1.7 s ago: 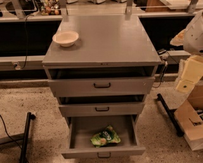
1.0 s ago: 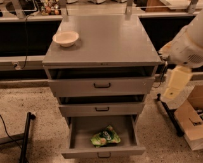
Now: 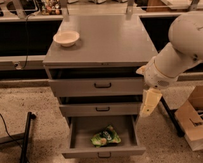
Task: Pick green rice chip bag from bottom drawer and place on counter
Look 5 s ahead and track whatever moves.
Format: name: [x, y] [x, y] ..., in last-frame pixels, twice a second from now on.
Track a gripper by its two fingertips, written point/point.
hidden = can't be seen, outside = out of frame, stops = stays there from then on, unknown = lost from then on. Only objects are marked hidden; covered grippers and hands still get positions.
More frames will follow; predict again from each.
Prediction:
robot gripper: [136, 72]/[143, 116] [126, 82]/[134, 125] [121, 87]/[129, 128] [119, 89]/[127, 130] [117, 92]/[124, 131] [117, 99]/[124, 137] [115, 99]/[122, 136] [114, 105]/[122, 141] [115, 108]/[121, 143] [115, 111]/[120, 145] [114, 112]/[119, 145]

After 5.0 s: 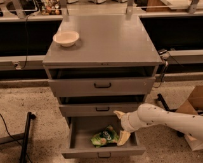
robot gripper: [114, 112]/[119, 145] [113, 113]/[118, 145] [112, 115]/[117, 145] [112, 118]/[116, 144] [111, 124]/[114, 140] [109, 124]/[113, 141] [107, 124]/[111, 142] [106, 125]/[109, 143] [104, 127]/[108, 144] [104, 129]/[108, 144] [105, 131]/[108, 141]

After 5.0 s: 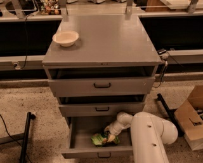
green rice chip bag: [105, 137] [107, 134] [110, 133] [113, 133] [117, 128] [118, 126] [121, 124] [126, 120] [127, 102] [125, 81] [122, 56]
robot gripper: [105, 131]/[108, 141] [108, 128]/[108, 138] [112, 127]/[113, 137] [116, 127]/[119, 137] [121, 121]/[125, 132] [121, 119]/[126, 129] [123, 116]/[130, 127] [127, 111]/[136, 121] [127, 93]/[137, 104] [126, 71]/[136, 83] [123, 46]/[131, 59]

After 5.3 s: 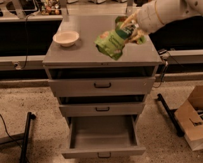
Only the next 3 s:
green rice chip bag: [119, 38] [119, 30] [119, 30] [119, 33] [118, 32] [114, 42] [113, 46]
robot gripper: [121, 27]/[128, 41] [122, 20]/[127, 34] [123, 21]/[126, 34] [123, 24]/[125, 37] [122, 24]/[124, 37] [123, 15]/[123, 45] [125, 10]/[125, 50]

